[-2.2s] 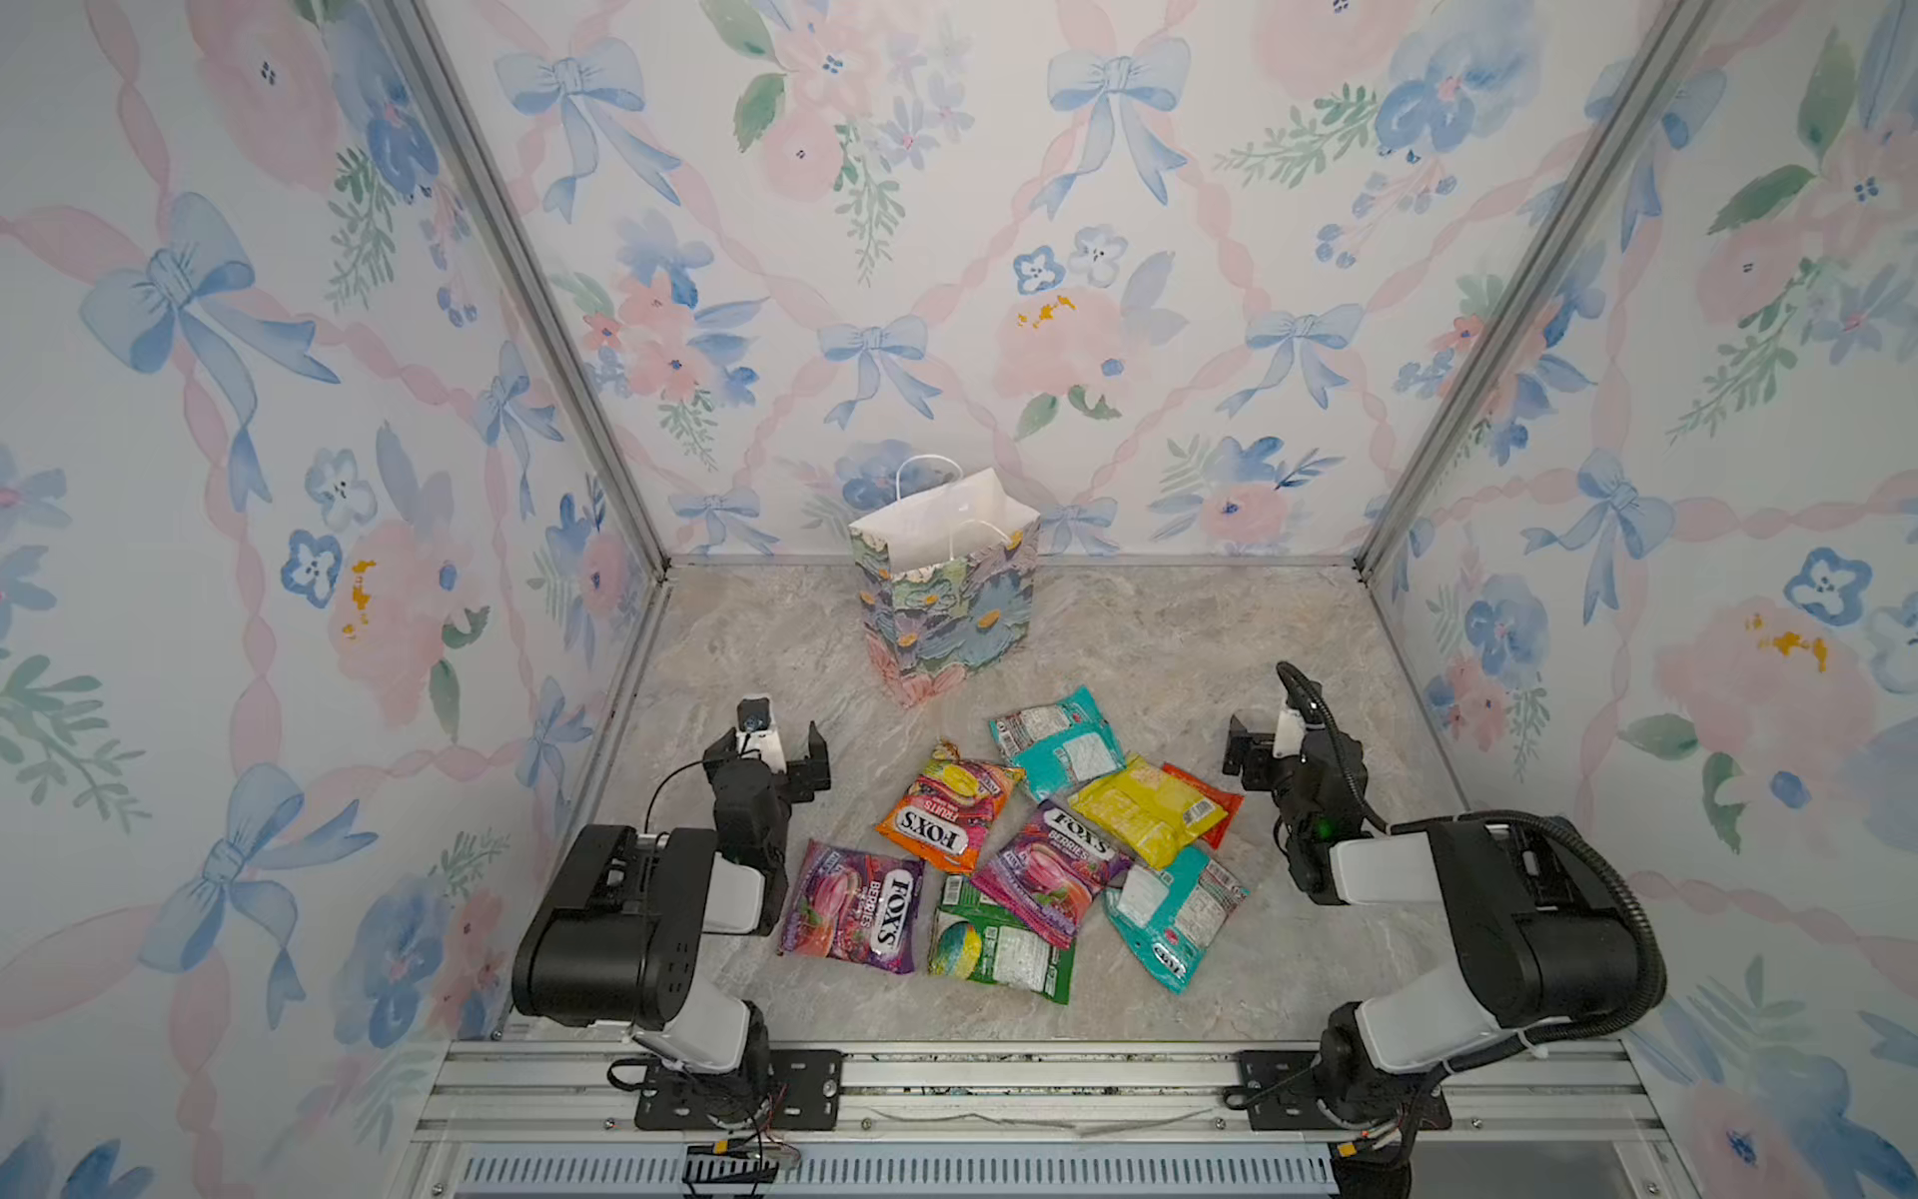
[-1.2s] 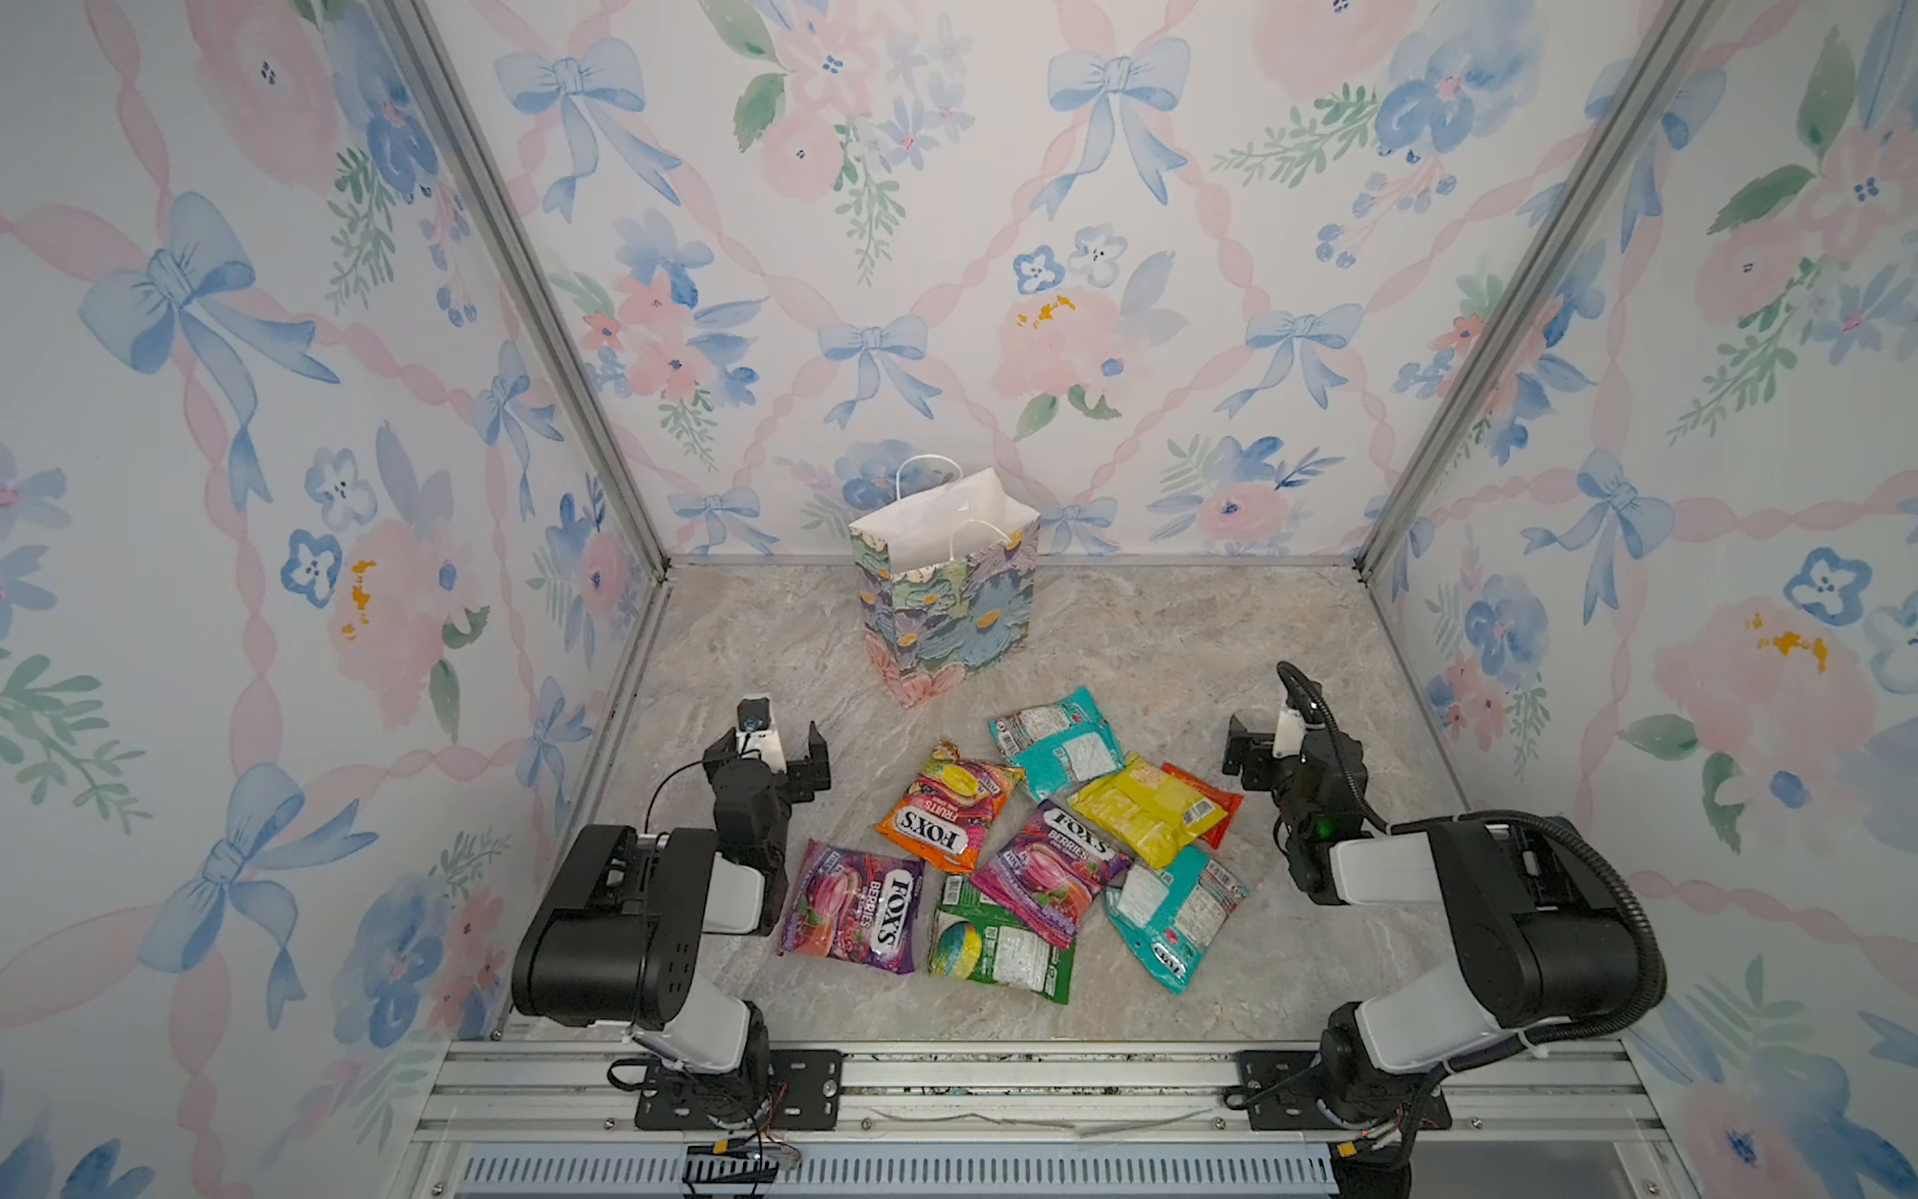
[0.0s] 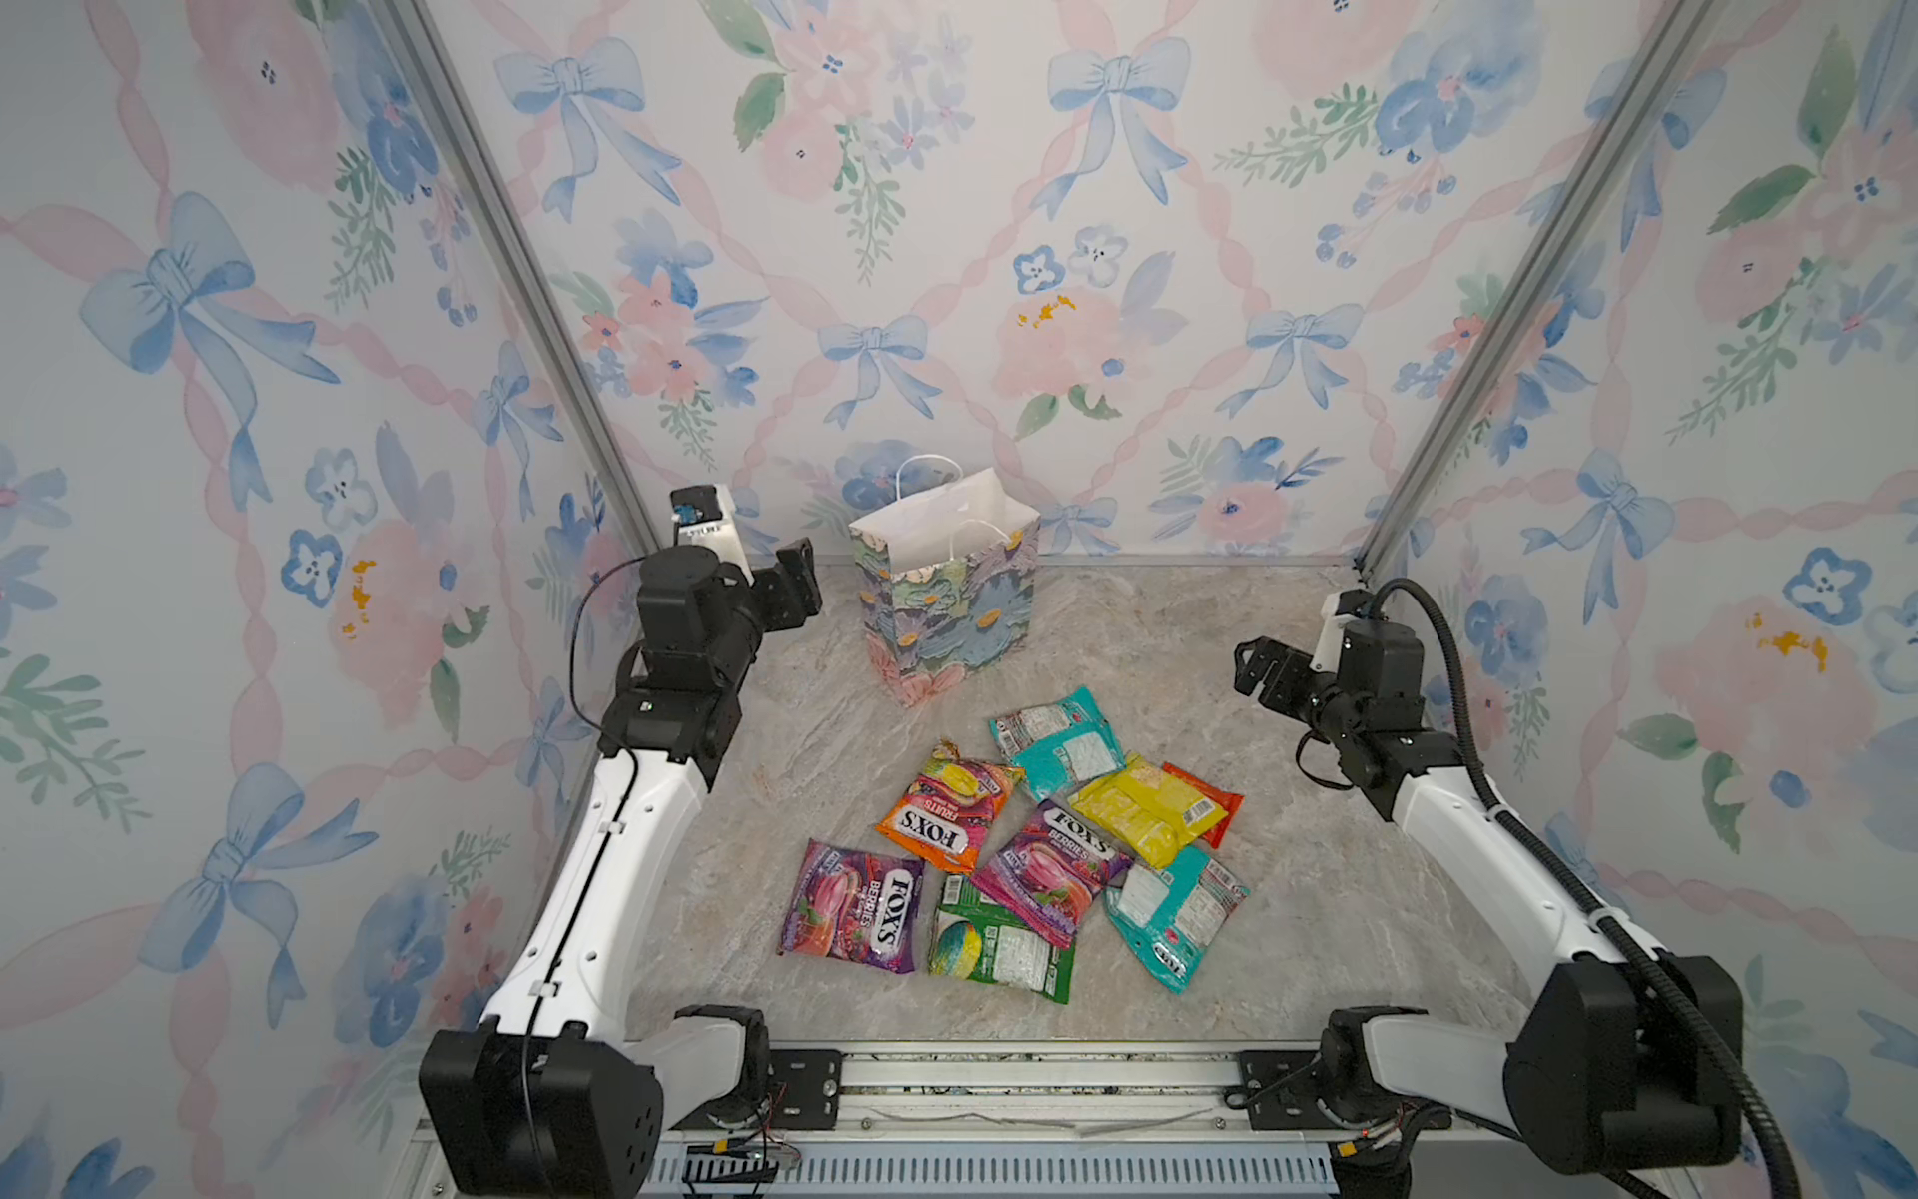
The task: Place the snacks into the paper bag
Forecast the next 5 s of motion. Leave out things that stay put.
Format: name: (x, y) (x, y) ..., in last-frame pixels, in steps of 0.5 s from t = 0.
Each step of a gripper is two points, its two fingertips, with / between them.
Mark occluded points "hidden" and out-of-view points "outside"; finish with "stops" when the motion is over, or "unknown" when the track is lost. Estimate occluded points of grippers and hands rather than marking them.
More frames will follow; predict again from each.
floral paper bag: (944, 582) (944, 582) (944, 582) (944, 582) (944, 579) (910, 588) (897, 634) (889, 649) stops
robot's left gripper: (742, 557)/(804, 545) (831, 512)/(873, 514) (851, 492)/(891, 497) (855, 500)/(885, 505) (873, 505)/(873, 505) (860, 521)/(860, 521) (839, 578)/(839, 578) (795, 583)/(845, 583) (821, 584)/(857, 584) (844, 579)/(844, 579) (841, 588)/(841, 588)
robot's right gripper: (1238, 650)/(1303, 676) (1211, 672)/(1274, 693) (1195, 679)/(1257, 698) (1190, 679)/(1251, 698) (1184, 678)/(1244, 697) (1175, 682)/(1233, 700) (1160, 683)/(1218, 698) (1140, 682)/(1198, 696) (1123, 697)/(1180, 709) (1042, 769)/(1093, 774) (1001, 820)/(1047, 825)

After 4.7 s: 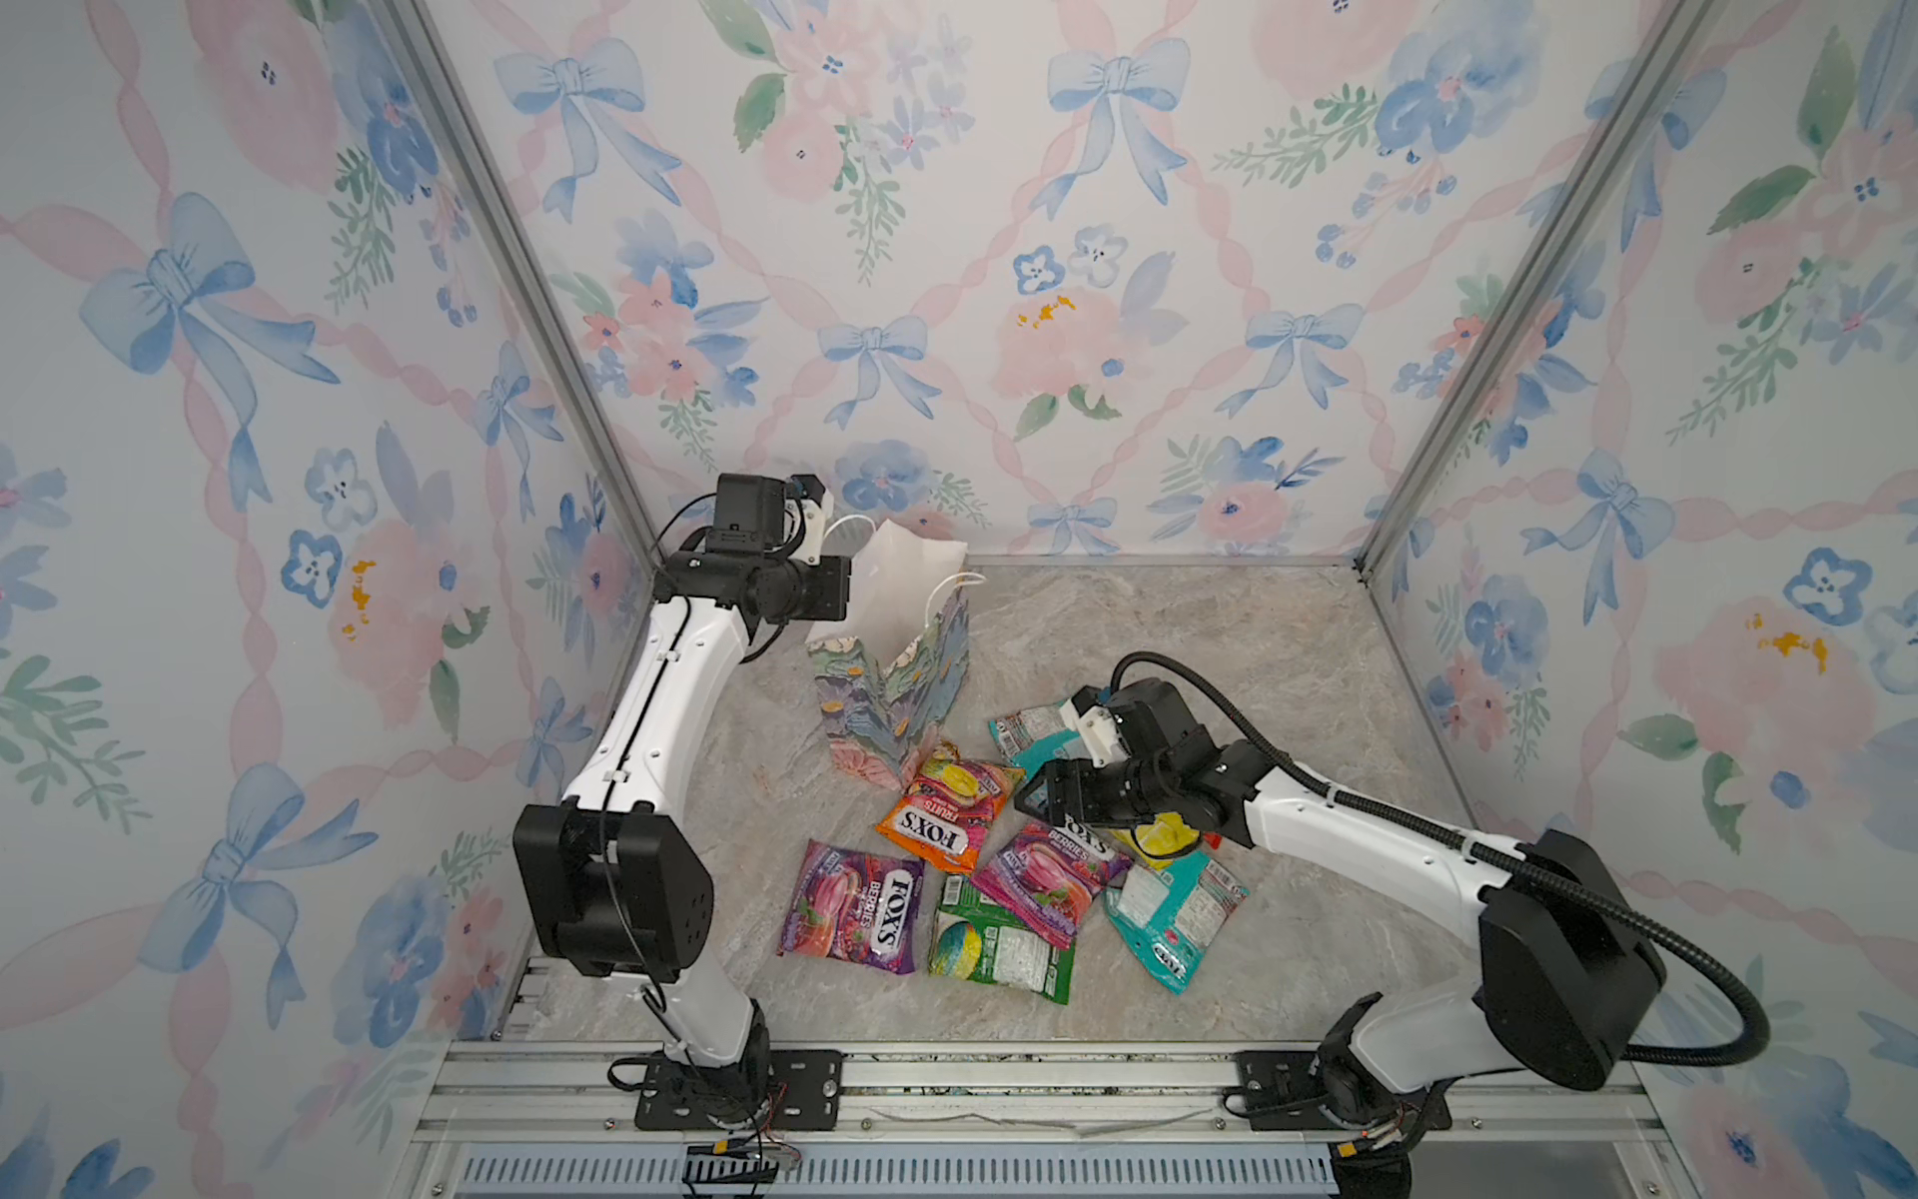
orange Fox's candy packet: (950, 806) (950, 806) (950, 806) (946, 804) (954, 795) (991, 751) (1059, 638) (1080, 535) (1040, 468) (947, 507) (962, 570)
robot's right gripper: (1017, 803)/(1065, 806) (989, 815)/(1032, 822) (970, 808)/(1010, 821) (963, 800)/(982, 810) (969, 796)/(973, 798) (1013, 742)/(1017, 744) (1083, 631)/(1087, 632) (1109, 529)/(1113, 530) (1059, 470)/(1064, 471) (963, 502)/(968, 502) (972, 562)/(977, 561)

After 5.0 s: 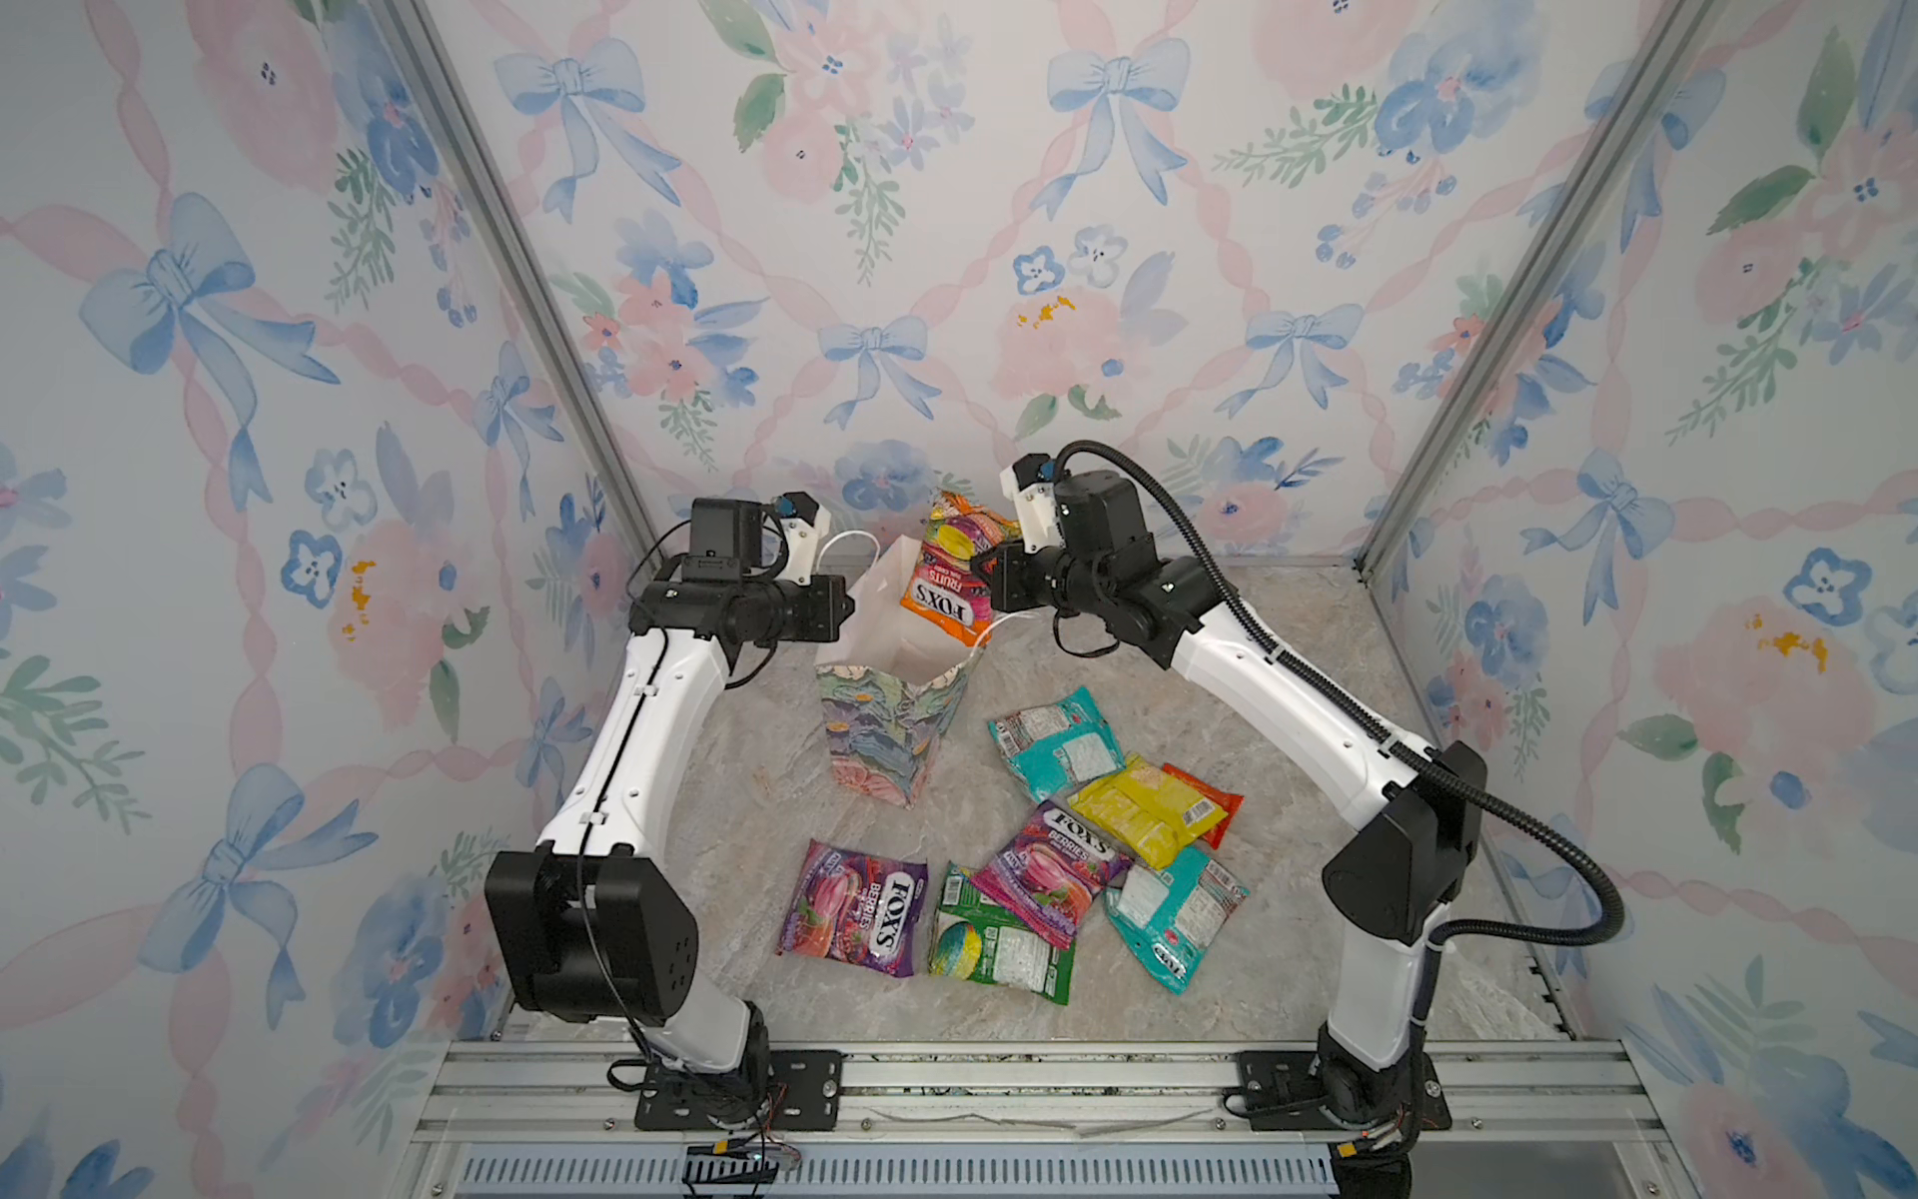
orange Fox's candy packet: (962, 570) (959, 570) (929, 590) (920, 611) (920, 621) (920, 626) hidden hidden hidden hidden hidden
robot's right gripper: (972, 562)/(977, 561) (970, 565)/(975, 565) (940, 586)/(945, 585) (935, 604)/(939, 604) (942, 619)/(947, 619) (931, 623)/(946, 625) (921, 579)/(974, 584) (914, 528)/(966, 528) (964, 523)/(1018, 526) (1056, 734)/(1120, 739) (1089, 862)/(1150, 868)

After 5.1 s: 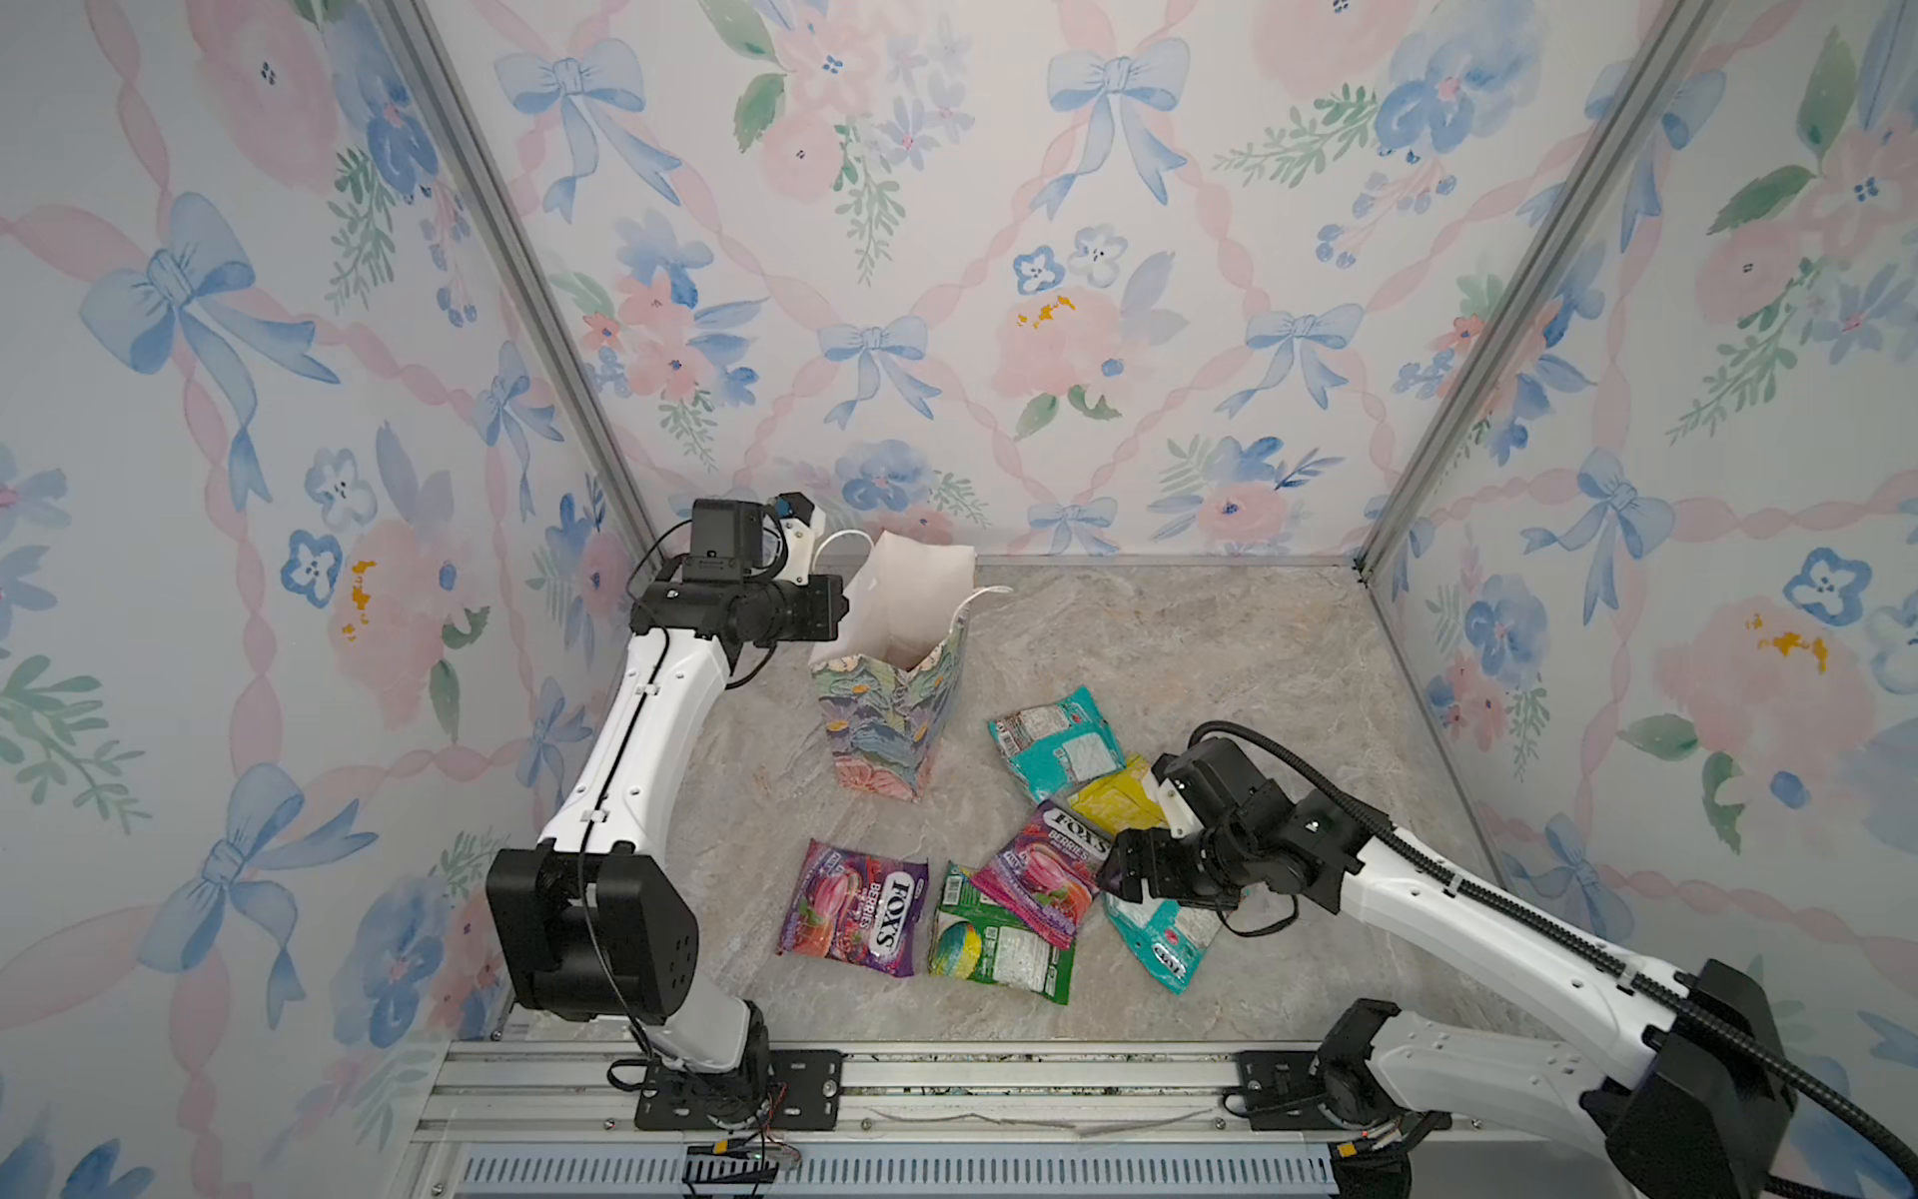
teal snack packet: (1175, 908) (1175, 908) (1172, 908) (1164, 899) (1157, 890) (1149, 848) (1139, 805) (1097, 739) (1060, 614) (1046, 501) (953, 513)
yellow snack packet: (1145, 809) (1145, 809) (1145, 809) (1143, 806) (1142, 803) (1132, 780) (1123, 759) (1104, 772) stops
robot's right gripper: (1099, 880)/(1161, 887) (1161, 926)/(1220, 947) (1172, 931)/(1224, 962) (1175, 905)/(1205, 928) (1185, 900)/(1188, 902) (1188, 844)/(1191, 845) (1152, 797)/(1155, 797) (1107, 731)/(1110, 731) (1067, 607)/(1070, 607) (1036, 497)/(1039, 497) (953, 507)/(956, 507)

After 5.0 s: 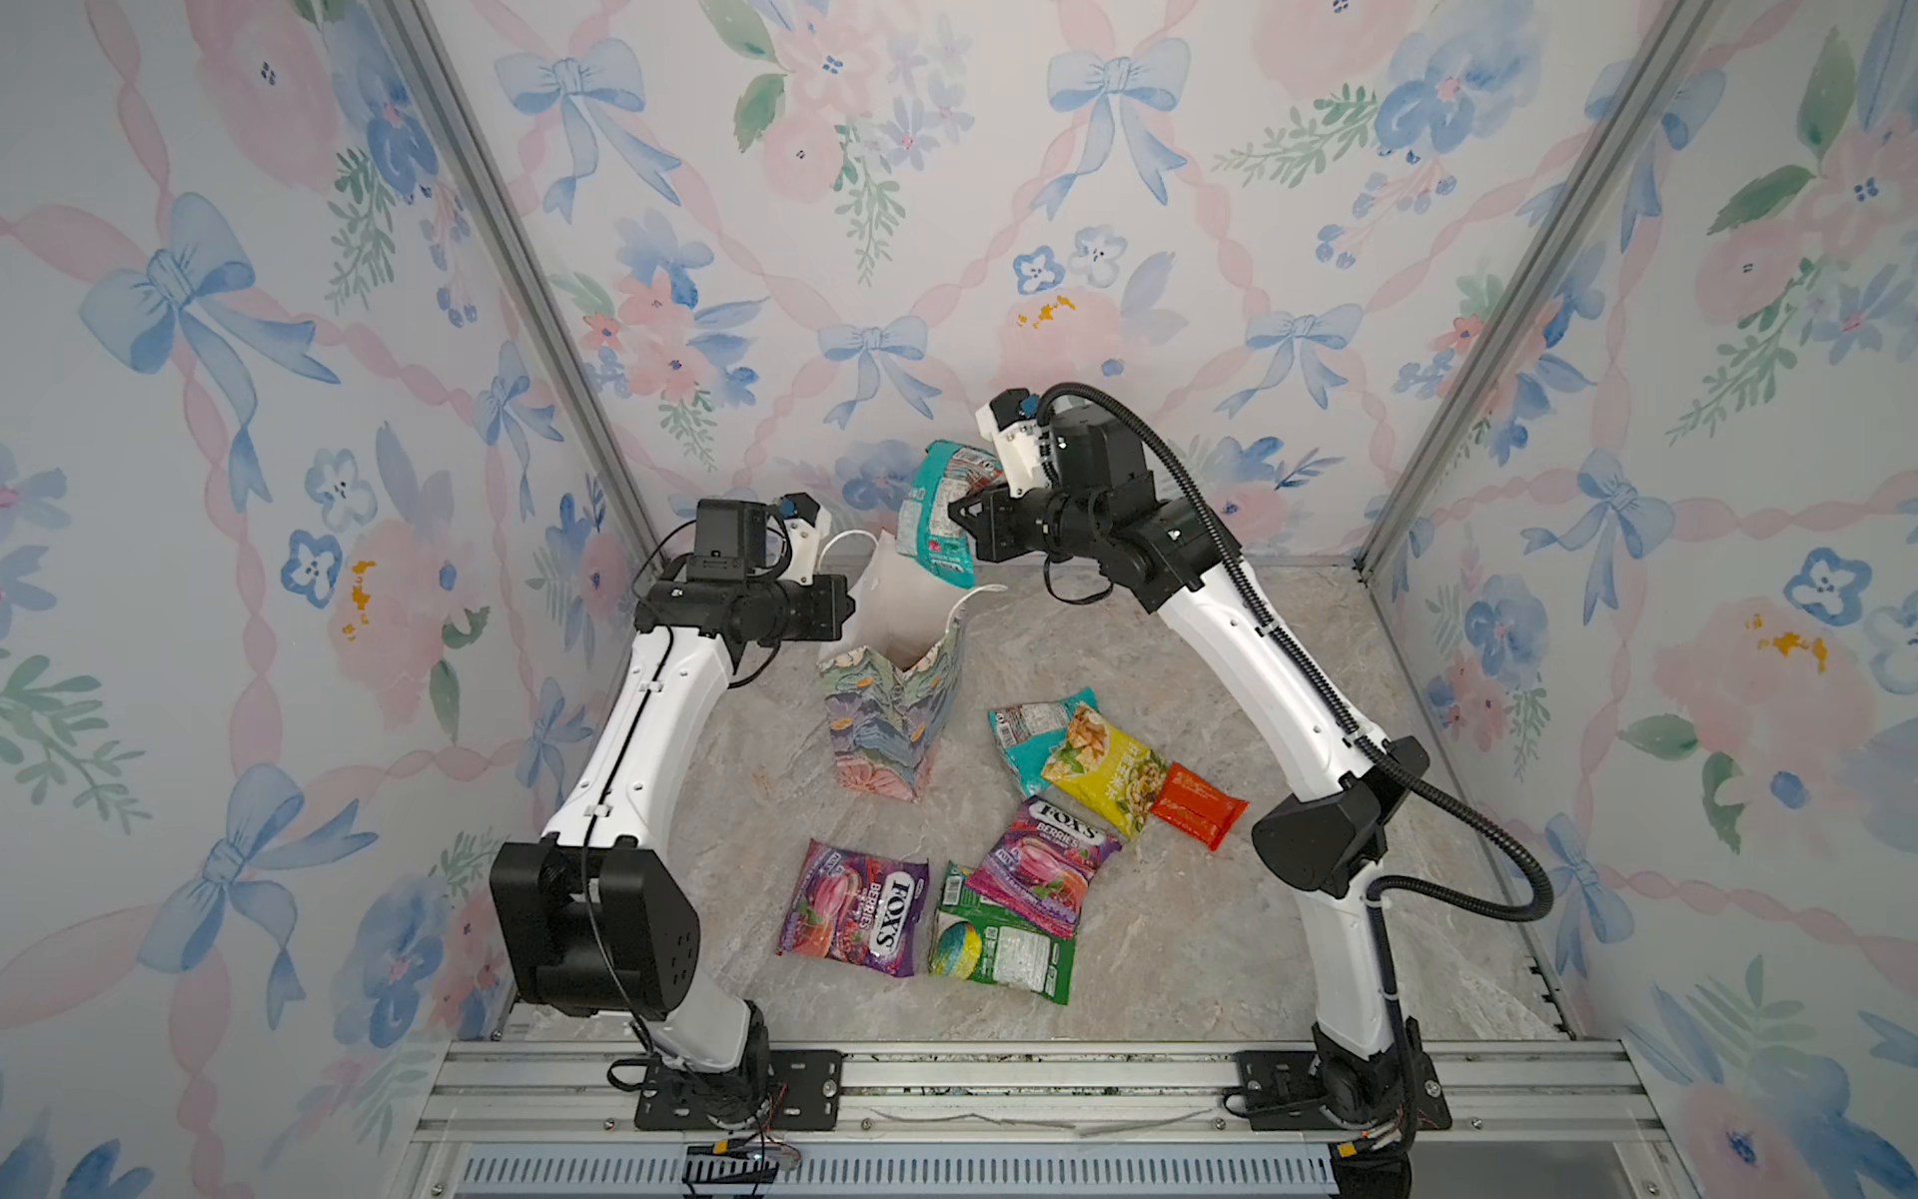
teal snack packet: (953, 513) (947, 594) (932, 588) (923, 617) (911, 588) (915, 597) (916, 631) (911, 675) stops
robot's right gripper: (953, 508)/(956, 507) (944, 587)/(946, 586) (932, 583)/(934, 583) (910, 596)/(912, 596) (898, 570)/(900, 569) (900, 575)/(903, 575) (905, 607)/(910, 607) (904, 560)/(961, 551) (1036, 589)/(1095, 588) (1076, 763)/(1139, 781) (1078, 839)/(1136, 863)

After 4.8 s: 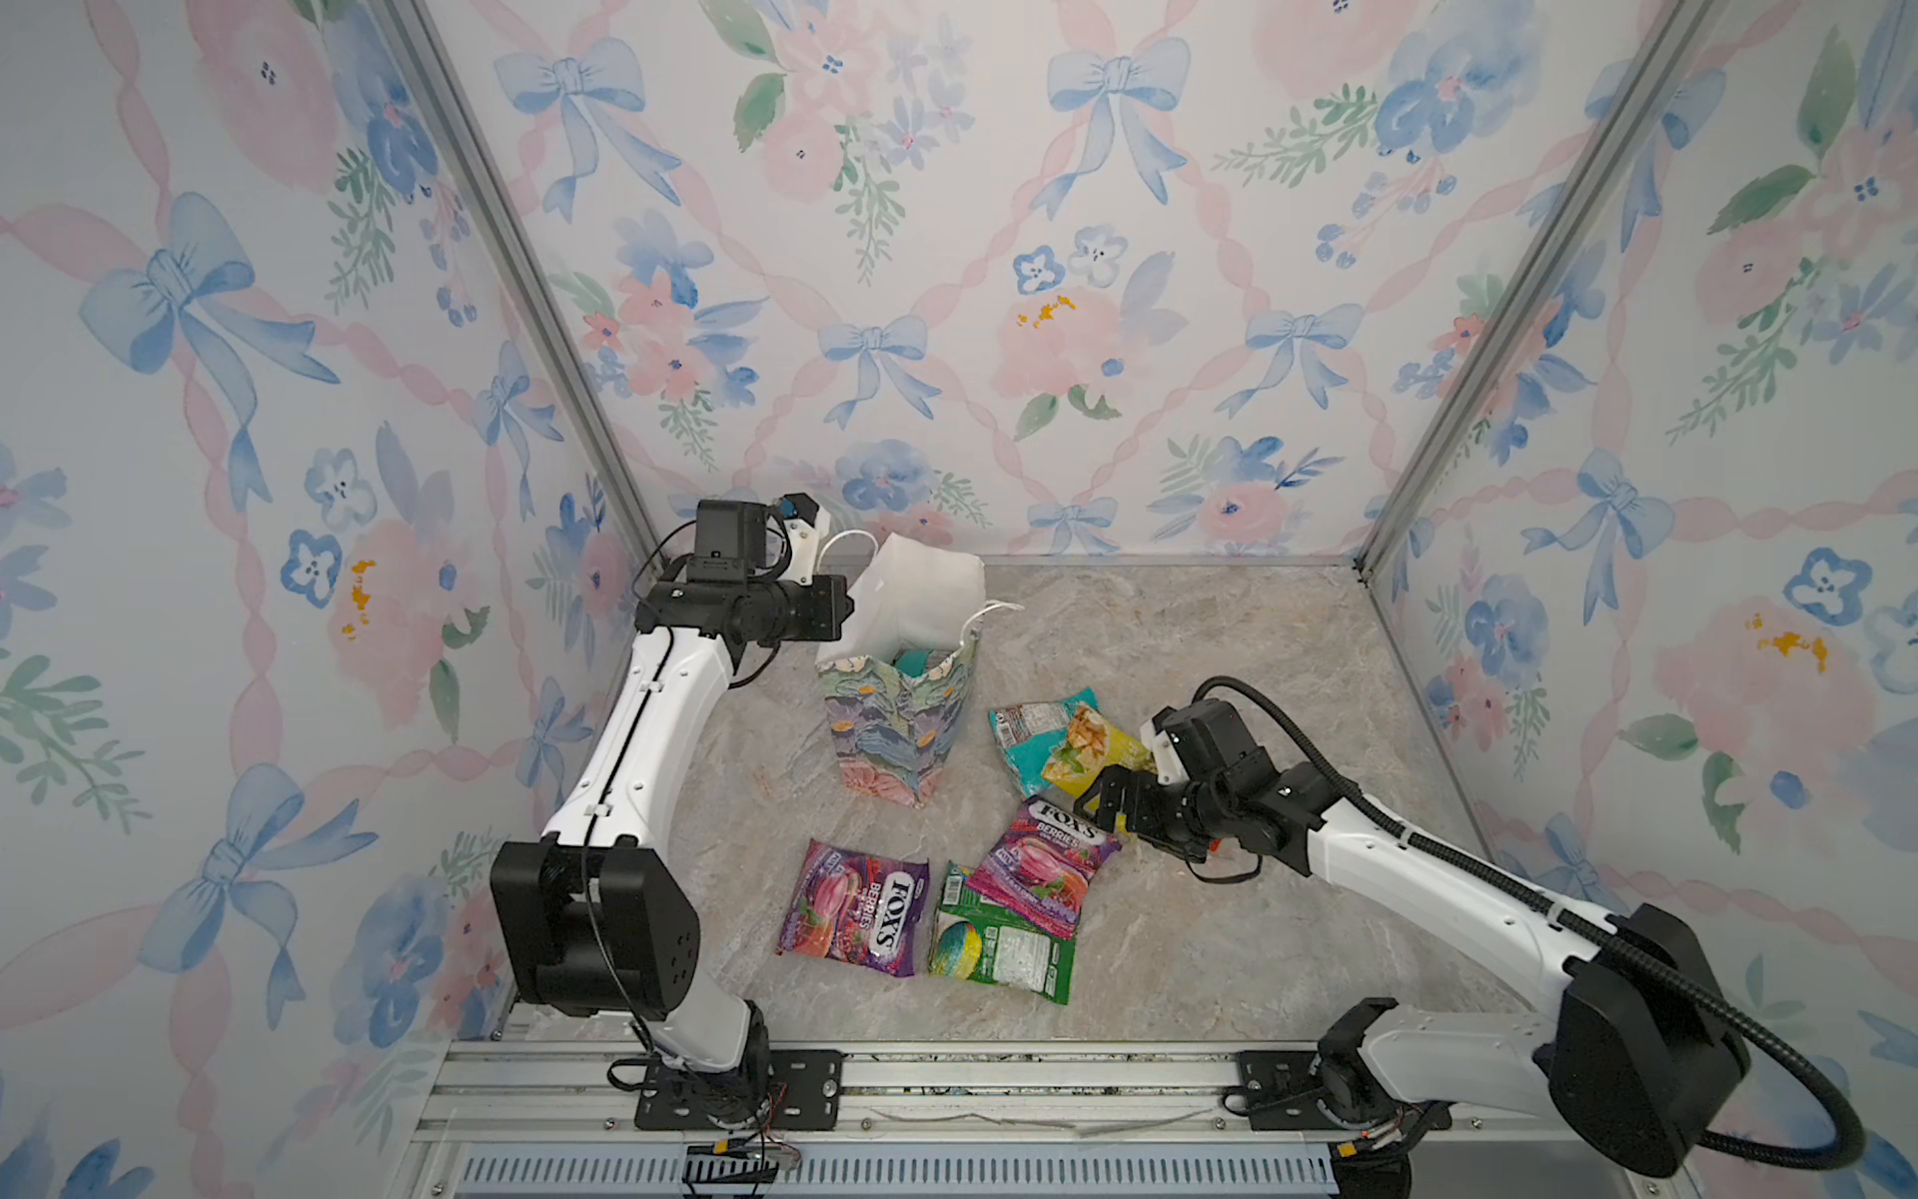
pink-purple Fox's candy packet: (1043, 863) (1043, 863) (1041, 863) (1037, 860) (1033, 854) (1029, 846) (1027, 829) (1046, 762) (1075, 641) (1081, 526) (1011, 502)
robot's right gripper: (1076, 809)/(1137, 831) (1070, 852)/(1123, 876) (1058, 854)/(1101, 879) (1055, 850)/(1089, 873) (1061, 849)/(1070, 856) (1061, 843)/(1062, 844) (1053, 811)/(1054, 811) (1059, 763)/(1061, 763) (1111, 622)/(1112, 622) (1113, 512)/(1114, 512) (1037, 458)/(1038, 458)

